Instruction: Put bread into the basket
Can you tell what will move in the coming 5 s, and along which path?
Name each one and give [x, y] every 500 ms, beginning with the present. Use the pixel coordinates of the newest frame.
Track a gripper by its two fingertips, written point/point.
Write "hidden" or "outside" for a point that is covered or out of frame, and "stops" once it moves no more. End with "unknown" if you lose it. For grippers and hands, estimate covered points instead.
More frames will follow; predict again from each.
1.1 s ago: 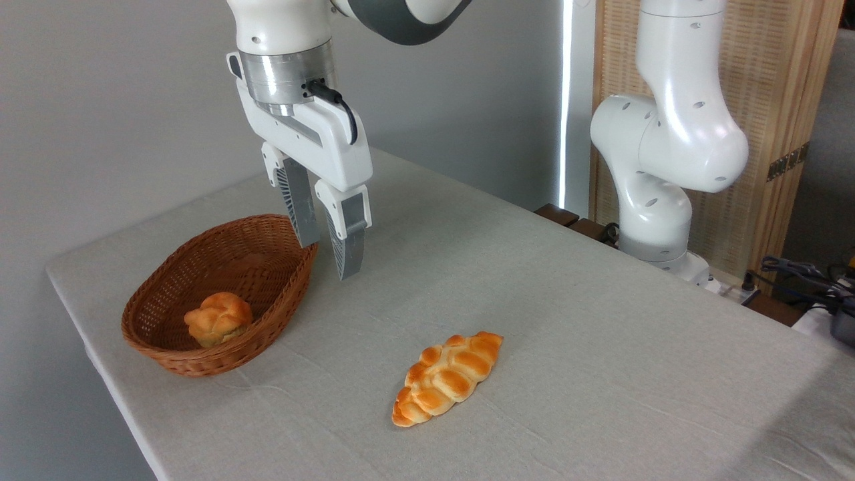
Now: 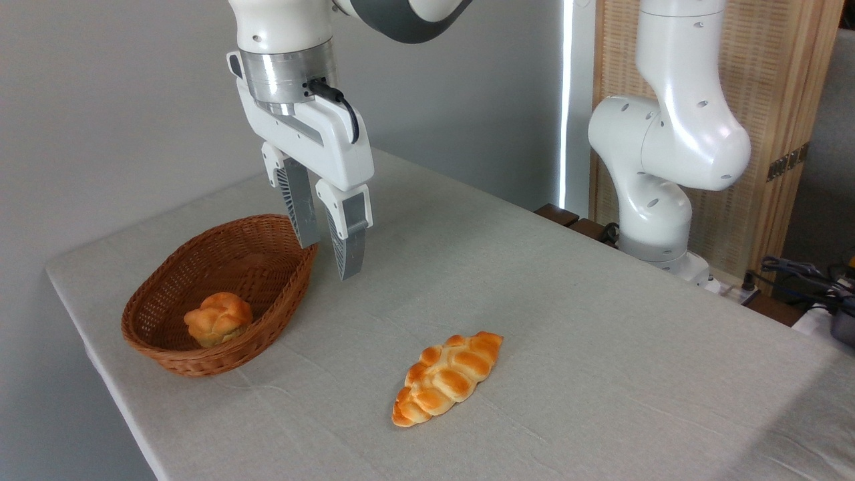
long braided bread loaf: [448, 378] [448, 378] [448, 378] [448, 378] [448, 378] [448, 378] [447, 378] [447, 378] [446, 378] [368, 328] [300, 271]
white two-finger gripper: [309, 244]/[349, 277] [309, 245]/[350, 277] [309, 246]/[350, 278] [309, 246]/[350, 278] [337, 266]/[382, 295] [394, 336]/[448, 366] [410, 360]/[462, 390] [415, 360]/[461, 391] [419, 361]/[460, 393] [346, 305]/[382, 339] [277, 252]/[315, 283]

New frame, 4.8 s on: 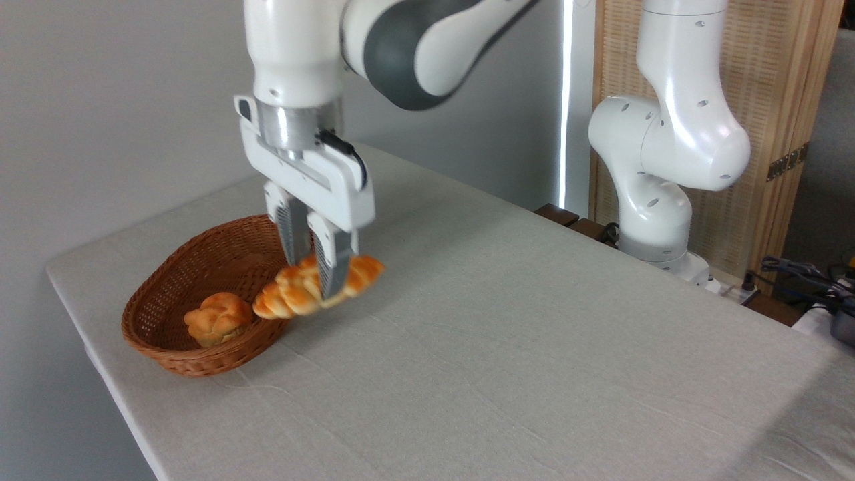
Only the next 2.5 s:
long braided bread loaf: [317, 286] [278, 263] [258, 292] stops
white two-finger gripper: [297, 263]/[330, 297] [249, 242]/[296, 269] [217, 250]/[277, 273] [229, 255]/[283, 280] [291, 254]/[335, 287] [335, 253]/[373, 290]

